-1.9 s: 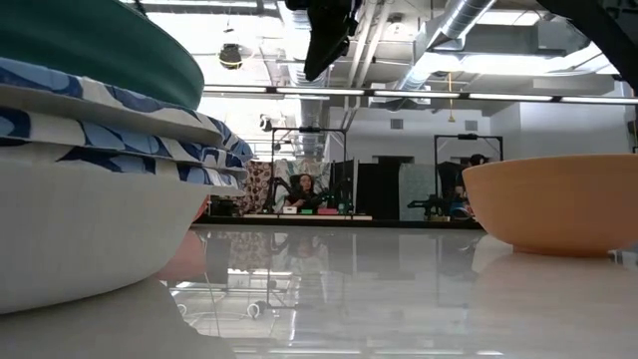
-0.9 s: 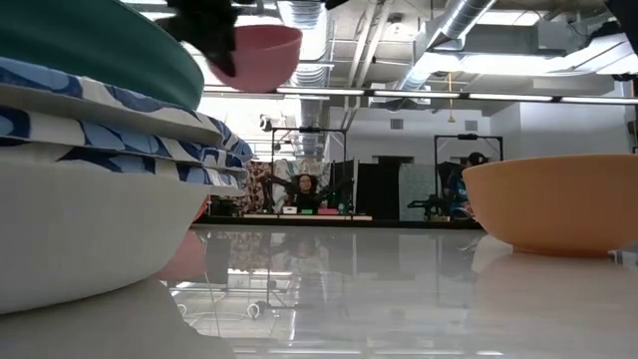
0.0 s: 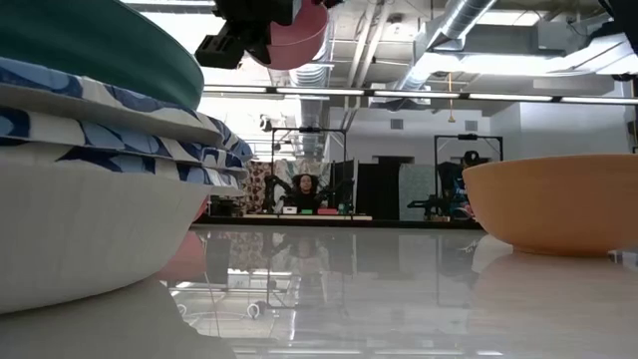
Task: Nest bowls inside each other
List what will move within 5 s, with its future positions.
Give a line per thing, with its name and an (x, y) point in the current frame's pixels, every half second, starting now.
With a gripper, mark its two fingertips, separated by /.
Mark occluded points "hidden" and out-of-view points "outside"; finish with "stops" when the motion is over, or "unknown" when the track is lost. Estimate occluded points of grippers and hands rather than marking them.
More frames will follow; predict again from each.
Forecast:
pink bowl: (285, 32) (293, 36) (303, 41) (313, 56) (332, 76) (373, 38) (413, 0) (436, 0) (340, 0) (215, 0) (175, 13)
robot's left gripper: (274, 51)/(274, 51) (281, 54)/(281, 54) (298, 44)/(294, 54) outside outside outside outside outside outside outside outside
robot's right gripper: (315, 4)/(326, 8) (321, 24)/(322, 24) (326, 39)/(326, 39) (335, 64)/(336, 64) (343, 94)/(344, 94) (367, 77)/(367, 78) (433, 0)/(433, 0) (452, 47)/(452, 47) (360, 31)/(360, 31) (226, 11)/(227, 12) (145, 32)/(146, 33)

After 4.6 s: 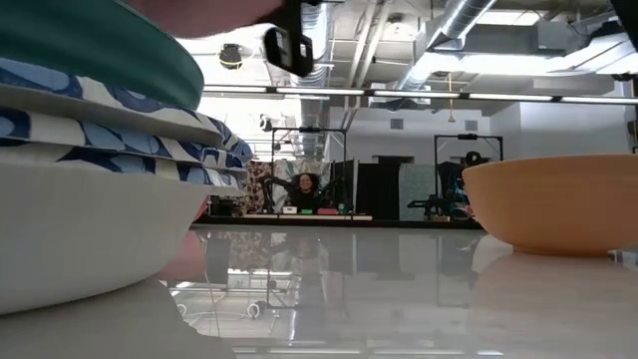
pink bowl: (189, 0) (171, 16) (153, 32) (126, 29) (97, 23) (85, 20) stops
red bowl: (167, 202) hidden hidden hidden hidden hidden hidden hidden hidden (182, 151) (211, 71)
robot's left gripper: outside outside outside outside outside (151, 65)/(155, 61) (165, 136)/(166, 133) (177, 178)/(176, 179) (174, 203)/(174, 203) (178, 142)/(178, 142) (208, 88)/(208, 88)
robot's right gripper: (206, 9)/(206, 11) (145, 47)/(146, 49) (194, 100)/(195, 101) (182, 75)/(189, 91) (160, 31)/(177, 73) outside outside outside outside outside outside

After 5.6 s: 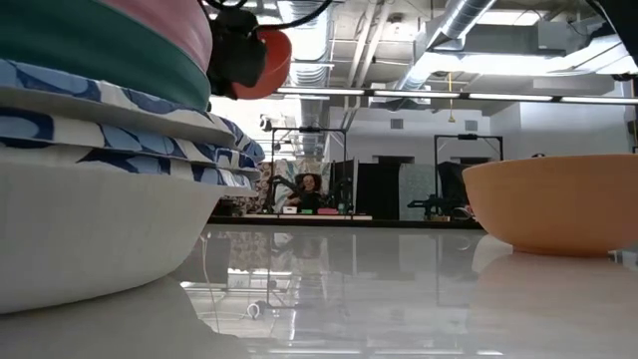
red bowl: (253, 63) (259, 56) (266, 52) (277, 53) (287, 56) (294, 61) (255, 47) hidden hidden (132, 2) (115, 9)
robot's left gripper: (240, 85)/(240, 85) (246, 77)/(246, 77) (253, 71)/(253, 71) (263, 67)/(263, 67) (283, 48)/(280, 60) outside outside outside outside outside outside
robot's right gripper: outside (282, 2)/(293, 5) (288, 19)/(299, 22) (302, 32)/(303, 32) (306, 39)/(306, 39) (315, 57)/(315, 57) (285, 61)/(285, 61) outside (155, 8)/(155, 8) (159, 38)/(162, 42) (153, 21)/(163, 41)

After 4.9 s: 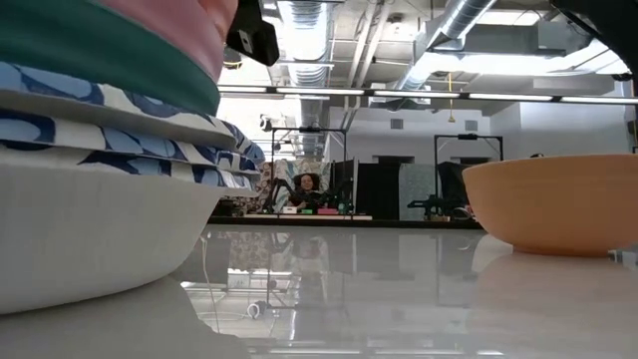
red bowl: (120, 10) (96, 6) stops
small white bowl: hidden hidden hidden hidden hidden hidden hidden hidden (452, 160) (355, 90) (240, 28)
robot's right gripper: (154, 28)/(164, 44) (149, 9)/(170, 48) outside (437, 58)/(447, 59) (499, 140)/(512, 135) (481, 180)/(493, 175) (488, 204)/(497, 200) (485, 196)/(485, 196) (444, 157)/(444, 157) (344, 70)/(345, 70) (257, 8)/(256, 8)

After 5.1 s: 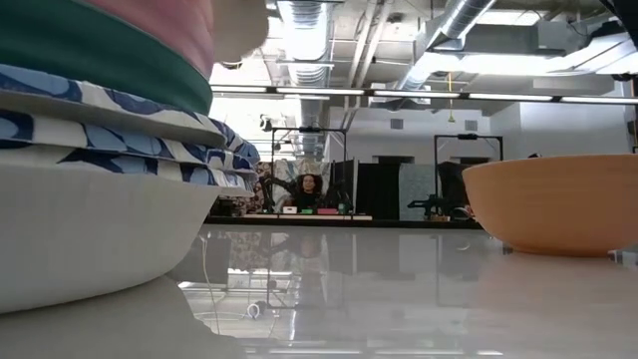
pink bowl: (85, 27) (85, 27) (85, 27) (85, 27) (96, 28) (110, 29) (90, 29) (82, 29) stops
red bowl: (92, 5) (92, 5) (92, 5) (92, 5) (105, 6) (119, 7) (97, 7) (89, 7) stops
small white bowl: (217, 16) hidden hidden (150, 0) (153, 0) (140, 0) hidden hidden hidden hidden hidden
robot's right gripper: outside outside outside outside outside (242, 0)/outside outside outside (503, 57)/(500, 72) (550, 133)/(557, 150) (546, 206)/(548, 209)

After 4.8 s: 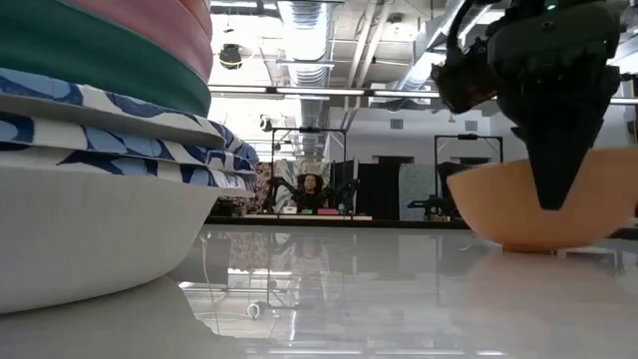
orange bowl: (546, 199) (562, 197) (367, 48) hidden hidden hidden hidden hidden (135, 0) (127, 0) hidden
robot's right gripper: (550, 207)/(553, 210) (540, 195)/(541, 195) (370, 15)/(370, 15) outside outside outside outside outside outside outside outside

